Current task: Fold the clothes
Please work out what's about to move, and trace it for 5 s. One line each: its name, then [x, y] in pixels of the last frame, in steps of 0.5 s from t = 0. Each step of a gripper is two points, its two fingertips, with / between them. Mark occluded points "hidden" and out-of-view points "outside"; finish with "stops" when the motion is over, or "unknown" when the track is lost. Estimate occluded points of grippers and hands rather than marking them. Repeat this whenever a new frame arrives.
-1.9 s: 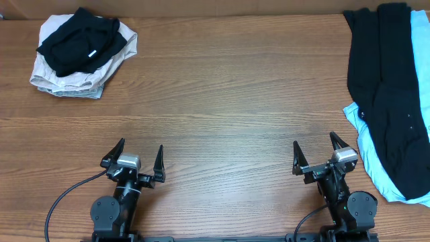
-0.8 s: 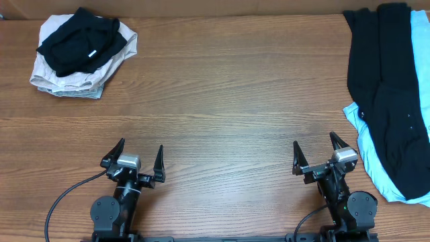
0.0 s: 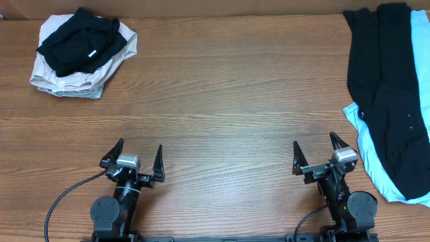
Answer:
robot's left gripper: [124, 140]/[160, 146] [123, 140]/[159, 146] [123, 140]/[159, 145] [122, 139]/[158, 144] [115, 134]/[154, 140] [125, 108]/[162, 116] [131, 83]/[165, 89] [143, 92]/[174, 96] [152, 70]/[185, 78] [161, 76]/[192, 82] [161, 75]/[192, 81]
robot's right gripper: [295, 143]/[329, 133] [295, 143]/[329, 133] [295, 142]/[331, 132] [298, 139]/[334, 129] [297, 140]/[333, 130] [302, 138]/[339, 128] [299, 115]/[335, 108] [278, 108]/[307, 104] [344, 97]/[375, 112] [388, 107]/[408, 129] [394, 121]/[407, 142]

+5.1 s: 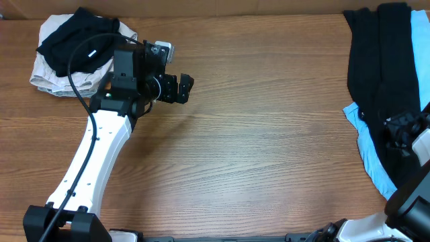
black shirt: [390, 95] [390, 95] [355, 93] [320, 91] [273, 123] [268, 127] [267, 128] [267, 128] [267, 128] [266, 127] [252, 122]
light blue printed T-shirt: [404, 113] [404, 113] [402, 112] [399, 110] [392, 110] stops
robot's left gripper: [161, 75]/[192, 81] [161, 73]/[192, 79] [161, 58]/[192, 66] [123, 55]/[156, 57] [109, 61]/[142, 60] [136, 46]/[170, 53] [210, 26]/[238, 42] [240, 53]/[262, 70] [243, 64]/[248, 68] [244, 69]/[244, 69] [176, 65]/[176, 65]
robot's right gripper: [394, 123]/[405, 140] [391, 129]/[392, 131] [393, 97]/[393, 98] [263, 105]/[264, 105] [225, 182]/[228, 181] [245, 156]/[276, 155] [304, 111]/[338, 124] [304, 113]/[339, 127] [302, 112]/[337, 126] [302, 112]/[337, 126] [296, 110]/[330, 122]

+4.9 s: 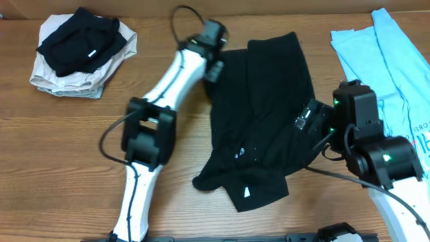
black shirt: [261, 123] [220, 120] [216, 120] [213, 121] [228, 114] [249, 106] stops
robot's left gripper: [207, 71]/[207, 71] [124, 82]/[124, 82] [108, 71]/[108, 71] [119, 66]/[119, 66] [149, 62]/[149, 62] [150, 68]/[150, 68] [139, 67]/[139, 67] stops
robot's right gripper: [301, 111]/[336, 125] [277, 122]/[306, 130] [287, 121]/[296, 124] [288, 124]/[289, 124] [333, 100]/[333, 100] [316, 78]/[326, 84] [241, 123]/[257, 123] [232, 140]/[250, 136] [231, 140]/[249, 135] [232, 141]/[243, 137] [236, 140]/[239, 139]

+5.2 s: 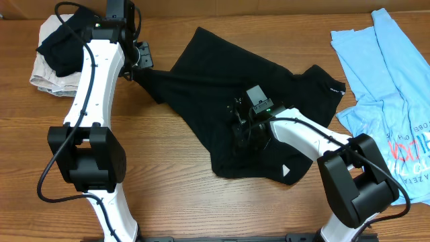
black shirt: [249, 105] [241, 102] [232, 121] [225, 134] [226, 106] [227, 83] [228, 92] stops
robot's left gripper: [139, 69]/[139, 69] [126, 58]/[126, 58] [91, 31]/[91, 31] [42, 61]/[42, 61] [93, 34]/[93, 34] [141, 18]/[141, 18] [150, 31]/[150, 31] [154, 28]/[164, 29] [159, 36]/[176, 39] [177, 37]/[178, 37] [167, 26]/[167, 26]
robot's right gripper: [237, 139]/[238, 139] [285, 97]/[285, 97] [386, 67]/[386, 67] outside [427, 85]/[427, 85] [343, 28]/[343, 28] [322, 40]/[322, 40] [321, 45]/[321, 45] stops

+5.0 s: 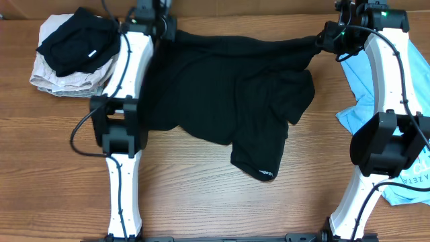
black shirt: [228, 92] [226, 97] [226, 107] stops
robot's left gripper: [165, 23]/[165, 23] [142, 27]/[142, 27] [130, 46]/[130, 46] [128, 65]/[143, 65] [102, 29]/[132, 29] [81, 27]/[121, 26] [94, 88]/[132, 84] [121, 111]/[149, 103] [131, 122]/[156, 117] [132, 122]/[156, 120] [143, 132]/[143, 132]
robot's right gripper: [321, 45]/[321, 45] [323, 57]/[323, 57] [296, 88]/[297, 88] [294, 102]/[302, 104] [312, 70]/[330, 73] [325, 100]/[345, 102] [309, 128]/[331, 132] [280, 147]/[300, 152] stops

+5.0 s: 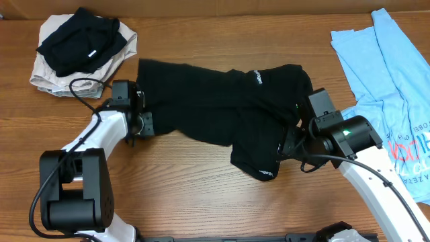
black shirt: [224, 110] [222, 112] [220, 112] [215, 111] [211, 110] [208, 109] [211, 108] [216, 107] stops
robot's left gripper: [143, 132]/[143, 132] [133, 124]/[134, 124] [131, 126]/[132, 126] [128, 132]/[128, 132] [118, 138]/[118, 138] [118, 128]/[118, 128] [115, 119]/[115, 119] [119, 99]/[125, 99] [111, 104]/[142, 99] [119, 95]/[148, 97] [134, 102]/[140, 102]
robot's right gripper: [280, 148]/[299, 154] [275, 165]/[289, 170] [269, 175]/[280, 179] [280, 178]/[280, 178] [299, 127]/[299, 127] [289, 100]/[289, 100] [296, 100]/[296, 100] [297, 97]/[297, 97] [292, 94]/[306, 99] [293, 88]/[310, 93] [293, 88]/[310, 93]

